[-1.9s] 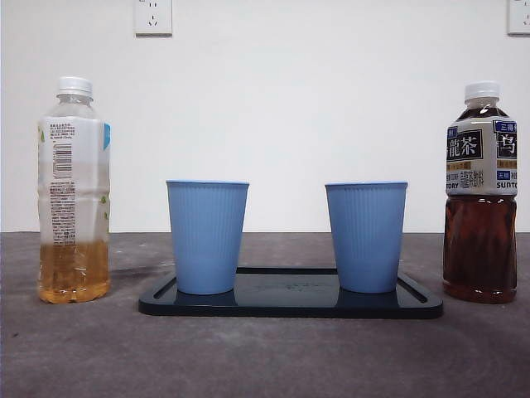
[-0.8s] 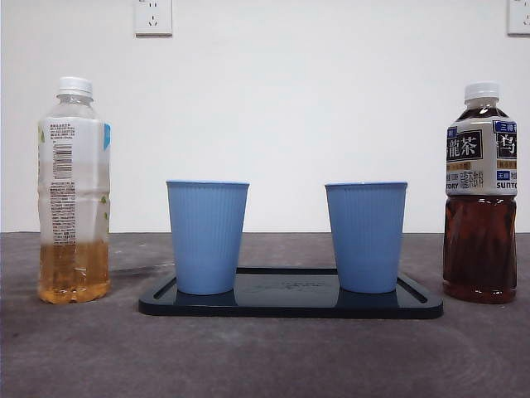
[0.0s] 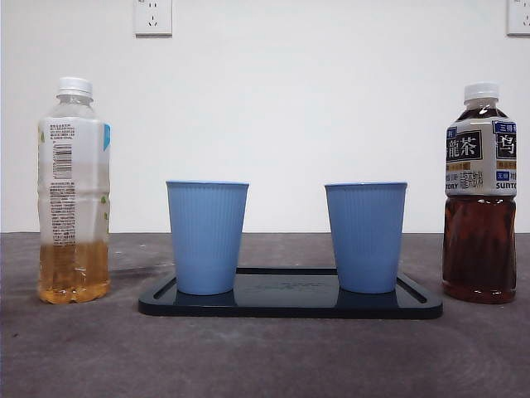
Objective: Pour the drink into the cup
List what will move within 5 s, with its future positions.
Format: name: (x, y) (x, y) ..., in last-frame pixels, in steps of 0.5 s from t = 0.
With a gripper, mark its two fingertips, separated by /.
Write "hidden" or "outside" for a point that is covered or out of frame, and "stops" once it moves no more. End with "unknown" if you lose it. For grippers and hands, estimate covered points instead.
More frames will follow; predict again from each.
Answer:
dark oolong tea bottle: (481, 196) (481, 196) (481, 196) (481, 196) (483, 196) (490, 189) (499, 141) (505, 81) (497, 89) (488, 105) (480, 115)
right gripper: outside (512, 145)/(528, 170) (476, 176)/(528, 196) (452, 190)/(519, 205) (446, 194)/(503, 206) (455, 191)/(496, 201) (472, 147)/(509, 156) (497, 101)/(526, 106) (505, 117)/(525, 116) (500, 131)/(518, 125) (494, 141)/(510, 133)

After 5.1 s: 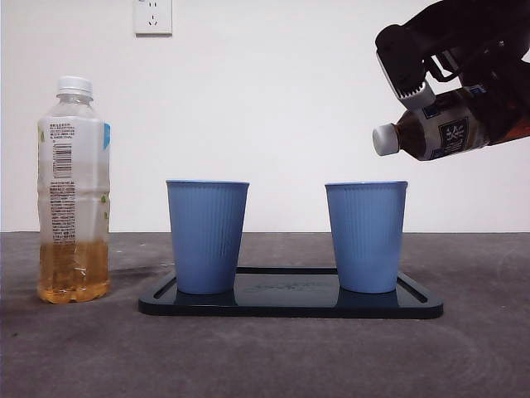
dark oolong tea bottle: (479, 116) (478, 113) (484, 63) (484, 115) (457, 170) (451, 192) (463, 196) stops
left gripper: outside outside outside outside outside outside outside (59, 134)/(2, 165) (108, 198)/(35, 223) (115, 236)/(49, 254) (107, 237)/(58, 249)
right gripper: (492, 143)/(508, 134) (491, 140)/(507, 132) (471, 84)/(501, 88) (453, 122)/(490, 132) (427, 174)/(465, 182) (419, 194)/(458, 201) (420, 201)/(480, 206) (471, 187)/(528, 192) (465, 106)/(528, 150) (459, 45)/(520, 95) (462, 51)/(523, 95)

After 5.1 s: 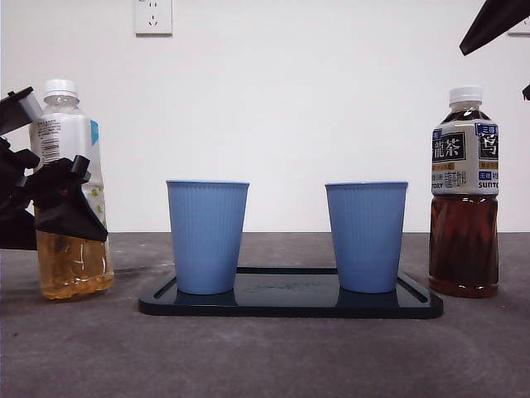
white-labelled bottle of amber drink: (70, 193) (63, 155) (54, 84) (66, 97) (74, 112) (77, 119) (78, 121) (85, 113) (88, 40) (84, 88) (95, 140)
left gripper: (106, 237)/(60, 249) (79, 205)/(39, 209) (22, 132)/(3, 136) (12, 133)/(2, 134) (19, 140)/(9, 137) (21, 141)/(12, 137) (22, 141)/(12, 137) (34, 140)/(19, 139) (94, 89)/(55, 84) (114, 142)/(68, 142) (127, 193)/(83, 196)
right gripper: (463, 51)/(523, 95) (452, 36)/(505, 90) (452, 33)/(499, 92) (454, 37)/(488, 89) (465, 76)/(463, 80) (454, 73)/(456, 78) (451, 72)/(455, 78) (451, 72)/(455, 78) (451, 73)/(455, 79) (453, 75)/(457, 81) (454, 77)/(459, 83)

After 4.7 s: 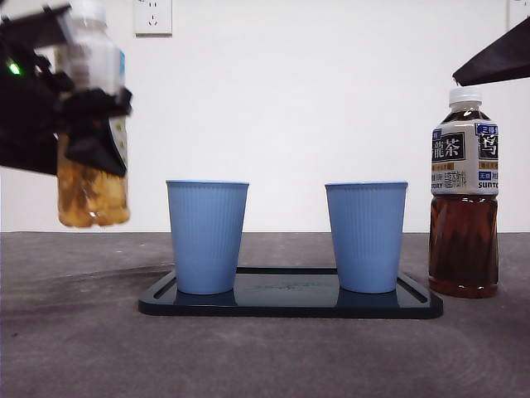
white-labelled bottle of amber drink: (91, 118) (98, 154) (105, 183) (112, 186) (112, 192) stops
left gripper: (124, 174)/(79, 177) (129, 206)/(86, 209) (134, 231)/(93, 235) (141, 234)/(99, 238) (142, 240)/(93, 243) (132, 227)/(67, 230) (102, 167)/(28, 181) (66, 73)/(5, 132) (34, 74)/(0, 135) (23, 90)/(0, 141) outside
right gripper: (454, 76)/(458, 82) (455, 78)/(459, 83) (455, 79)/(460, 85) (456, 79)/(460, 85) (456, 80)/(460, 85) (459, 83)/(464, 89) (445, 52)/(472, 97) (432, 26)/(477, 101) (447, 50)/(466, 82) (454, 61)/(460, 72) (454, 61)/(460, 72)

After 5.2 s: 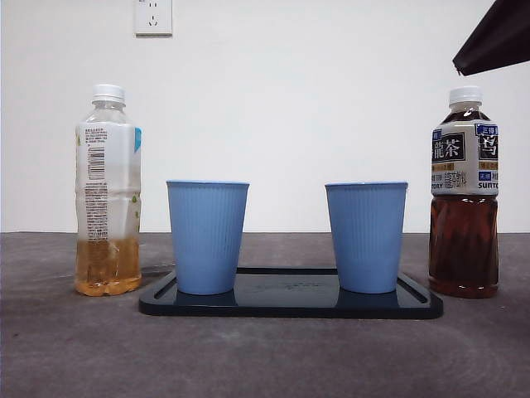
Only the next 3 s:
right gripper: (454, 61)/(460, 72) (454, 61)/(460, 72) (454, 61)/(460, 72) (454, 61)/(460, 72) (456, 58)/(463, 69) (471, 38)/(478, 47) outside

